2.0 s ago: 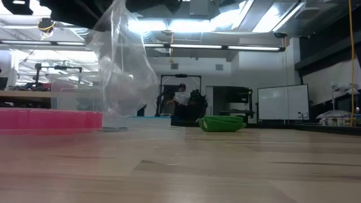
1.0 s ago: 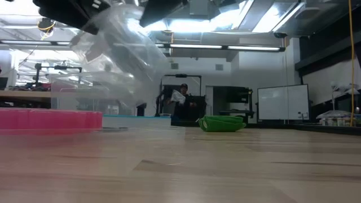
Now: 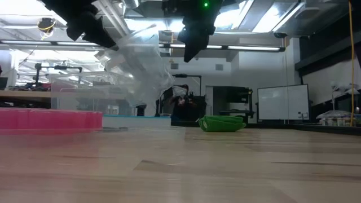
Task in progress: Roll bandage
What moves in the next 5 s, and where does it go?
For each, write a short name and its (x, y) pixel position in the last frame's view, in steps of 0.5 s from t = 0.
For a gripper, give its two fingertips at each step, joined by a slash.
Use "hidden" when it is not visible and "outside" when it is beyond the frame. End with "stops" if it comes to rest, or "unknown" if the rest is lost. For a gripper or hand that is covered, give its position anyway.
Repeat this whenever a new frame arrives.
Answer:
clear plastic bag: (137, 68) (135, 69) (125, 72) (125, 73) (124, 74) (125, 76) (124, 76) (120, 79) (117, 80) (130, 82) (139, 78)
green rolled bandage: (222, 123) (222, 123) (222, 123) (222, 123) (222, 123) (223, 123) (227, 123) (225, 117) (205, 84) (152, 40) (133, 27)
robot's left gripper: (118, 48)/(118, 48) (117, 49)/(117, 49) (117, 49)/(117, 49) (111, 54)/(111, 54) (111, 54)/(111, 54) (111, 55)/(111, 55) (111, 55)/(111, 55) (109, 57)/(109, 57) (99, 63)/(99, 63) (117, 70)/(117, 70) (115, 60)/(115, 60)
robot's right gripper: (187, 61)/(188, 58) (194, 74)/(194, 72) (213, 92)/(214, 91) (234, 106)/(232, 103) (228, 114)/(225, 110) (231, 128)/(227, 122) (237, 133)/(236, 132) (239, 130)/(238, 131) (221, 106)/(222, 108) (135, 40)/(143, 49) (125, 39)/(134, 47)

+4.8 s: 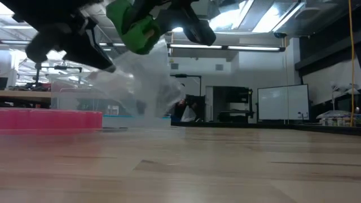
clear plastic bag: (138, 81) (141, 75) (140, 72) (146, 72) (140, 50) (152, 59) (134, 48) (116, 37) (99, 18) hidden hidden
green rolled bandage: (134, 26) (132, 28) (137, 33) (139, 35) (151, 43) (134, 29) (138, 37) (143, 46) (127, 17) hidden hidden
robot's left gripper: (115, 69)/(115, 69) (119, 51)/(119, 51) (121, 45)/(121, 45) (128, 42)/(128, 42) (133, 33)/(133, 33) (136, 31)/(136, 31) (132, 28)/(132, 28) (122, 21)/(122, 21) (119, 6)/(119, 6) outside outside
robot's right gripper: (127, 38)/(136, 47) (122, 36)/(131, 45) (134, 47)/(143, 54) (131, 44)/(140, 52) (144, 54)/(154, 61) (127, 40)/(136, 48) (142, 52)/(151, 59) (137, 54)/(146, 60) (116, 24)/(123, 32) outside outside

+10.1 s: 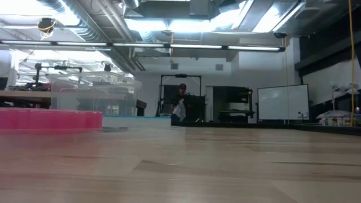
clear plastic bag: hidden hidden hidden hidden hidden (151, 3) (186, 21) (188, 19) (188, 17) (184, 13) (186, 10)
robot's right gripper: outside outside outside outside outside outside outside/(206, 7) outside/(207, 9) outside/(212, 9) outside outside

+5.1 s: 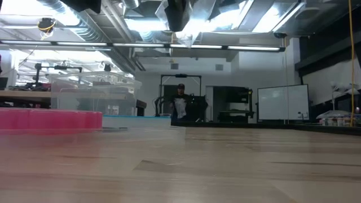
clear plastic bag: (187, 9) (190, 11) (227, 22) (218, 35) (203, 45) (195, 44) (195, 42) (179, 56) (182, 54) (184, 51) (187, 48)
green rolled bandage: hidden hidden (256, 12) (253, 21) (227, 37) (210, 35) (209, 33) (195, 50) (198, 47) (201, 45) (204, 43)
robot's right gripper: outside outside outside outside outside (232, 3)/(234, 11) (236, 20)/(235, 29) (245, 14)/(242, 27) (218, 10)/(218, 21) outside/(207, 13) (205, 6)/(205, 15)

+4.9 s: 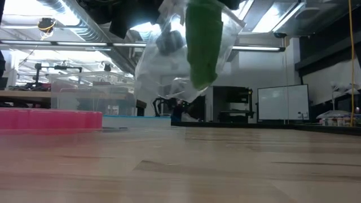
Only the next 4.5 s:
clear plastic bag: (186, 48) (190, 45) (200, 48) (214, 54) (207, 53) (195, 49) (194, 48) (195, 48) (191, 50) (185, 42)
green rolled bandage: (204, 43) (207, 45) (217, 50) (230, 58) (222, 55) (213, 50) (213, 51) (215, 54) (206, 53) (196, 47)
robot's left gripper: outside outside outside (164, 3)/outside (174, 30)/(161, 21) (173, 12)/(159, 1) (181, 3)/outside outside outside outside
robot's right gripper: (203, 5)/(204, 17) (214, 16)/(214, 16) (236, 27)/(236, 28) (243, 25)/(243, 25) (231, 19)/(231, 19) (228, 20)/(228, 20) (222, 17)/(222, 17) (226, 23)/(226, 23) (219, 18)/(219, 18) (216, 12)/(216, 15)

